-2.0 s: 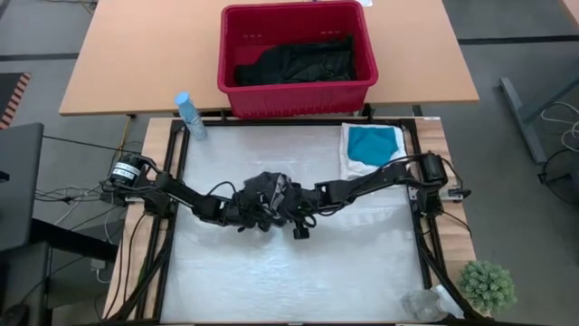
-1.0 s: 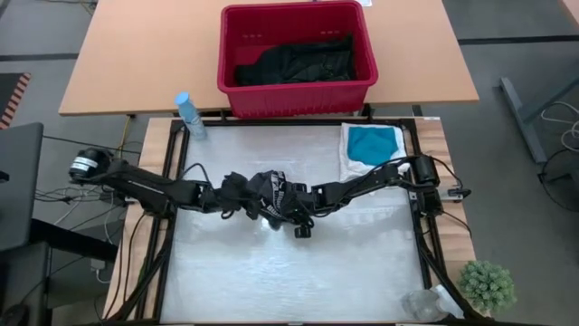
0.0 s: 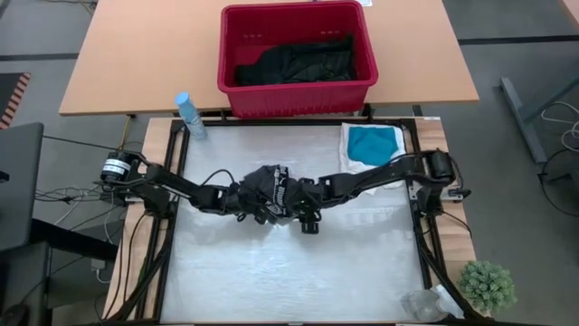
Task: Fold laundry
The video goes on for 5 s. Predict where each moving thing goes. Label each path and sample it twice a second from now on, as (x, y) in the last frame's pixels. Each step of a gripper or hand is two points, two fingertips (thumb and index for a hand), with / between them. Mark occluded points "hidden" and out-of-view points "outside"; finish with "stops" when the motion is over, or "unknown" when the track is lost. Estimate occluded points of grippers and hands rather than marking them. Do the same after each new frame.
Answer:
robot's right gripper: (295, 218)/(295, 207) (291, 180)/(290, 168) (281, 172)/(279, 161) (286, 170)/(283, 159) (285, 173)/(282, 163) (284, 177)/(281, 170) (273, 165)/(273, 164) (263, 179)/(263, 178) (262, 181)/(261, 178) (263, 187)/(260, 176) (280, 203)/(277, 197)

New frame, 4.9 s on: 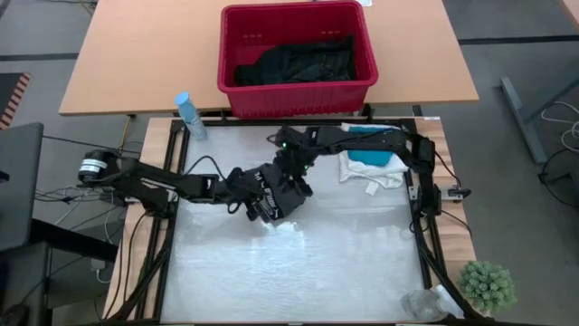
gray boxer briefs: (276, 192) (275, 192) (275, 192) (275, 192) (275, 192) (272, 195) (271, 196) (271, 195) (271, 195) (279, 187) (303, 171)
robot's left gripper: (265, 192)/(265, 192) (263, 181)/(263, 181) (270, 184)/(270, 184) (268, 189)/(268, 189) (275, 188)/(275, 188) (277, 211)/(277, 211) (275, 210)/(275, 210) (275, 209)/(275, 209) (274, 208)/(274, 208) (278, 207)/(278, 207) (279, 191)/(279, 191)
robot's right gripper: (281, 196)/(278, 188) (271, 205)/(270, 202) (282, 220)/(281, 218) (287, 218)/(286, 217) (291, 178)/(291, 176) (291, 188)/(297, 179) (284, 190)/(292, 180) (280, 198)/(287, 189) (283, 206)/(284, 204) (287, 187)/(288, 186) (311, 165)/(311, 164)

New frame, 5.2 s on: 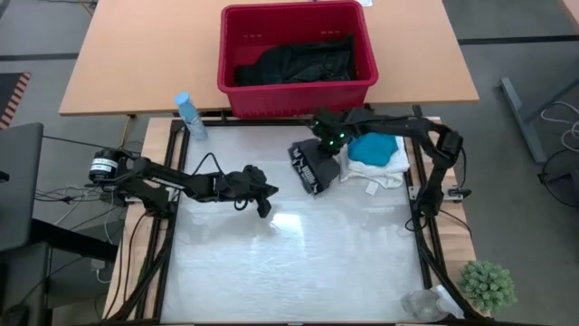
gray boxer briefs: (314, 165) (337, 152) (355, 141) (365, 141) (370, 143) (370, 143) (370, 142) (370, 142) (370, 142) (367, 143) (364, 143)
robot's right gripper: (320, 159)/(320, 158) (335, 145)/(336, 145) (355, 132)/(356, 132) (378, 134)/(379, 134) (386, 147)/(387, 146) (384, 143)/(388, 142) (381, 134)/(393, 132) (373, 116)/(385, 114) (371, 122)/(372, 122) (360, 145)/(361, 145) (353, 137)/(356, 137)

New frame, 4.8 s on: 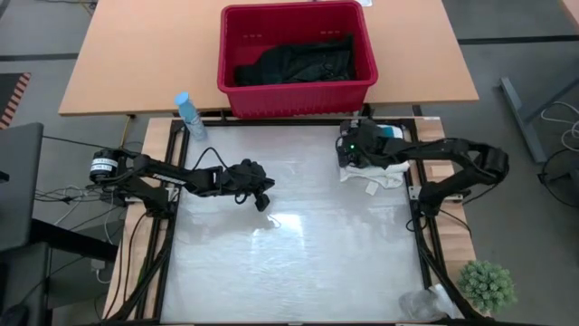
dark blue jeans: (300, 65) (300, 65) (300, 65) (300, 65) (300, 65) (301, 69) (301, 72) (301, 72) (301, 72) (309, 65) (380, 91)
hand on the right: outside outside outside (349, 225)/(375, 208) (333, 245)/(359, 218) (333, 248)/(364, 219) (339, 249)/(372, 220) (342, 258)/(365, 225) (339, 257)/(363, 226) (356, 245)/(385, 213) outside
robot's left gripper: (275, 183)/(275, 183) (280, 179)/(281, 181) (274, 114)/(276, 118) (254, 83)/(258, 85) (238, 71)/(243, 72) (254, 80)/(258, 82) stops
robot's right gripper: (353, 147)/(355, 147) (359, 113)/(362, 112) (339, 47)/(343, 46) (335, 7)/(346, 4) (318, 55)/(326, 50) (306, 83)/(311, 75) (330, 72)/(338, 63) (324, 82)/(332, 75) (329, 86)/(330, 86) (329, 24)/(330, 23) (425, 79)/(424, 77)

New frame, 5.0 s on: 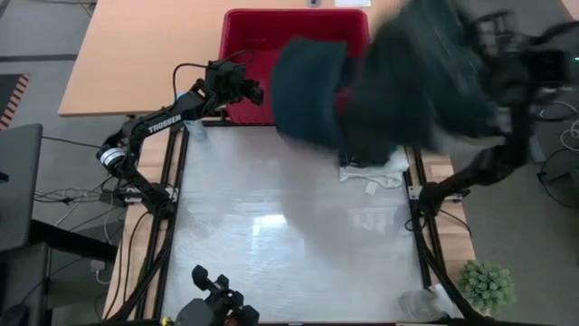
dark blue jeans: (380, 91) (321, 222) (280, 222) (295, 222) (302, 227) (302, 227) (304, 226) (305, 226) (301, 218) (291, 148) (284, 77)
robot's left gripper: (255, 80)/(259, 82) (255, 87)/(259, 89) (254, 83)/(257, 86) (258, 115)/(256, 120) (279, 120)/(275, 130) (270, 134)/(263, 139) (268, 136)/(260, 143) (270, 144)/(264, 152) (272, 146)/(272, 147) (234, 58)/(234, 58) outside
robot's right gripper: (425, 79)/(424, 77) (315, 110)/(315, 108) (278, 138)/(277, 137) (300, 145)/(300, 143) (318, 177)/(317, 175) (318, 169)/(317, 167) (321, 168)/(320, 166) (323, 172)/(322, 170) (316, 137)/(316, 136) (325, 84)/(326, 82) outside

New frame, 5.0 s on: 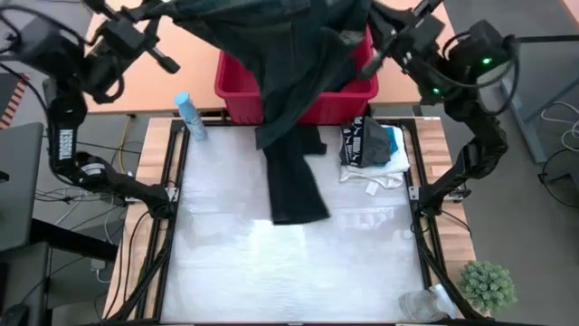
dark blue jeans: (284, 77) (282, 172) (281, 171) (311, 170) (327, 174) (315, 183) (300, 195) (291, 203) stops
robot's left gripper: outside (209, 120)/(209, 120) (215, 111)/(216, 111) (245, 120)/(246, 125) (264, 140)/(263, 154) (201, 106)/(205, 121) (209, 141)/(211, 154) (228, 191)/(235, 196) (238, 205)/(245, 205) (239, 206)/(247, 206) (254, 209)/(259, 209)
robot's right gripper: outside (313, 161)/(313, 159) (316, 191)/(316, 190) (358, 134)/(359, 133) (366, 127)/(367, 126) (253, 215)/(253, 214) (244, 237)/(241, 222) (315, 180)/(320, 162) (325, 180)/(330, 161) stops

